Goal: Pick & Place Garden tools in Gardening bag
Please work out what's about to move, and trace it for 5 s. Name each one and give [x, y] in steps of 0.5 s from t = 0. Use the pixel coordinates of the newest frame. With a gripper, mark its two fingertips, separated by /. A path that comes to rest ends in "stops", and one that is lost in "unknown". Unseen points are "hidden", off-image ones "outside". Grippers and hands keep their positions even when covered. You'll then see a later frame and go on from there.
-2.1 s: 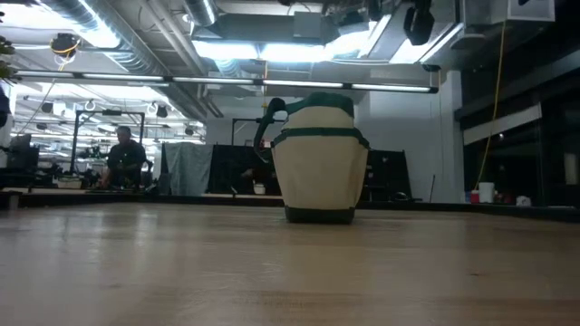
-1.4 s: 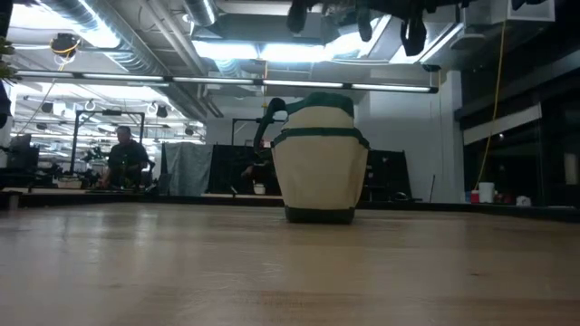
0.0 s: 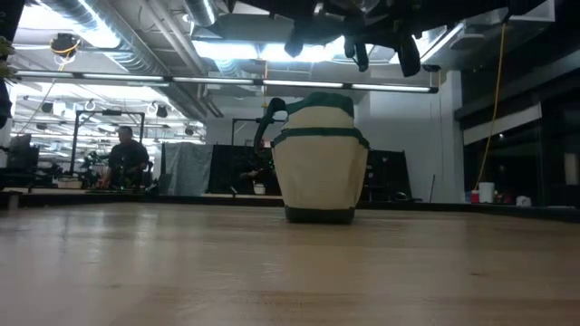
green-handled pruning shears: [355, 40] [343, 44] [324, 39] [316, 46] [312, 74] [316, 84] [318, 80] [317, 81] [316, 84] [319, 79] [323, 74]
robot's left gripper: [356, 29]/[363, 17] [358, 25]/[359, 23] [321, 21]/[322, 19] [319, 33]/[320, 30] [312, 69]/[313, 66] [318, 89]/[320, 85] [322, 75]/[322, 71] [317, 86]/[318, 83] [316, 88]/[320, 78] [320, 82]/[323, 69] [321, 76]/[322, 74]
robot's right gripper: [346, 33]/[346, 35] [345, 31]/[347, 39] outside/[353, 13] [356, 6]/[355, 22] [356, 16]/[356, 31] [356, 16]/[356, 31] [356, 17]/[356, 31] [356, 17]/[356, 31] [356, 17]/[356, 31] [357, 20]/[357, 35] [350, 61]/[352, 71]

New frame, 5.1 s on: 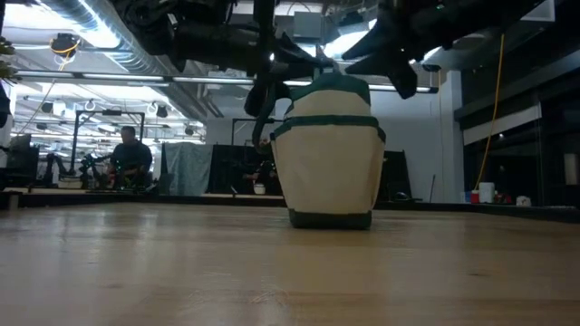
green-handled pruning shears: [324, 73] [332, 52] [331, 41] [347, 53] [343, 70] [340, 73] [346, 76] [342, 68] [331, 69] hidden hidden
robot's left gripper: [322, 71]/[322, 69] [328, 42]/[328, 39] [325, 40]/[325, 32] [306, 54]/[306, 43] [310, 37]/[310, 24] [318, 72]/[320, 62] [328, 96]/[331, 88] [329, 102]/[331, 96] [316, 85]/[316, 77] [295, 75]/[296, 68] [270, 44]/[270, 37]
robot's right gripper: [345, 60]/[347, 71] [336, 34]/[337, 55] [336, 29]/[336, 30] [353, 42]/[354, 43] [343, 61]/[344, 62] [341, 60]/[342, 61] [345, 67]/[346, 68] [333, 52]/[336, 57] [320, 42]/[323, 50] [325, 65]/[329, 74] [350, 39]/[351, 49]

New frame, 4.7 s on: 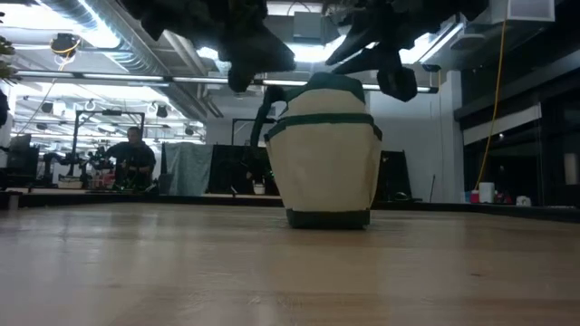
robot's left gripper: [294, 70]/[294, 63] [253, 27]/[253, 21] outside outside [170, 25]/[169, 18] [166, 62]/[164, 55] [158, 95]/[155, 88] stops
robot's right gripper: [329, 67]/[332, 75] [368, 9]/[367, 20] outside outside [449, 10]/[442, 20] outside/[452, 5] [465, 13]/[455, 23] [464, 23]/[454, 33] [472, 69]/[462, 75] [487, 85]/[477, 90] [526, 66]/[511, 72]

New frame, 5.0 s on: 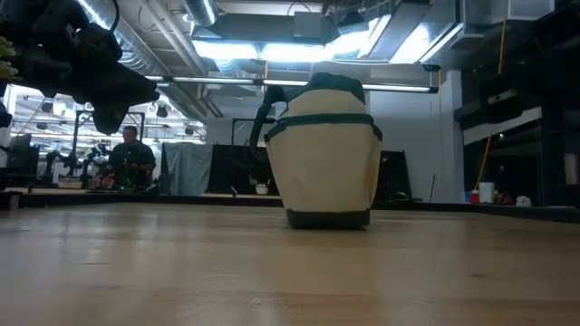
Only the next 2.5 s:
robot's right gripper: [526, 66]/[511, 72] [506, 68]/[494, 74] stops

